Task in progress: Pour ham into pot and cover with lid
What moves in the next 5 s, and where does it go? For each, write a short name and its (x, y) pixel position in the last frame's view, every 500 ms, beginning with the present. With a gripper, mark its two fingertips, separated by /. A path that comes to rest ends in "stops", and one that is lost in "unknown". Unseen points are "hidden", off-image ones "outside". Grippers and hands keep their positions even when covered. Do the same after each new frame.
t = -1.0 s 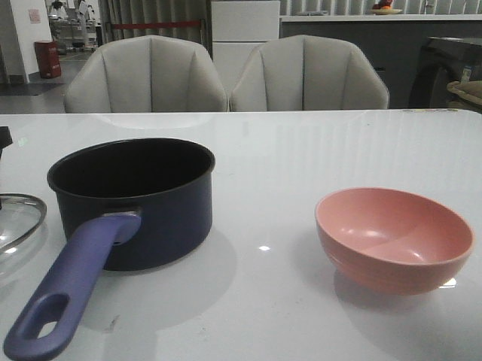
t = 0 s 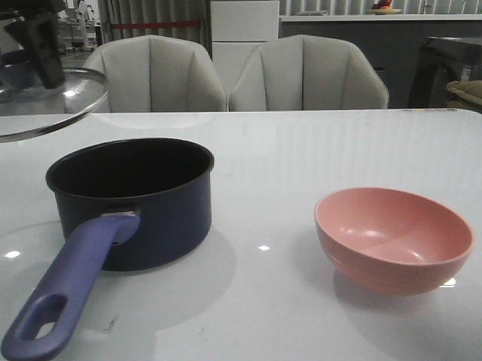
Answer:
glass lid with blue knob: (32, 102) (100, 122) (133, 142) (132, 148) (130, 152) (130, 156) stops
black robot gripper: (0, 85)/(54, 86) (67, 103)/(125, 108) (103, 123)/(159, 130) (102, 129)/(158, 137) (100, 133)/(156, 142) (99, 136)/(157, 146) (79, 124)/(132, 133) (47, 102)/(86, 110) outside outside outside

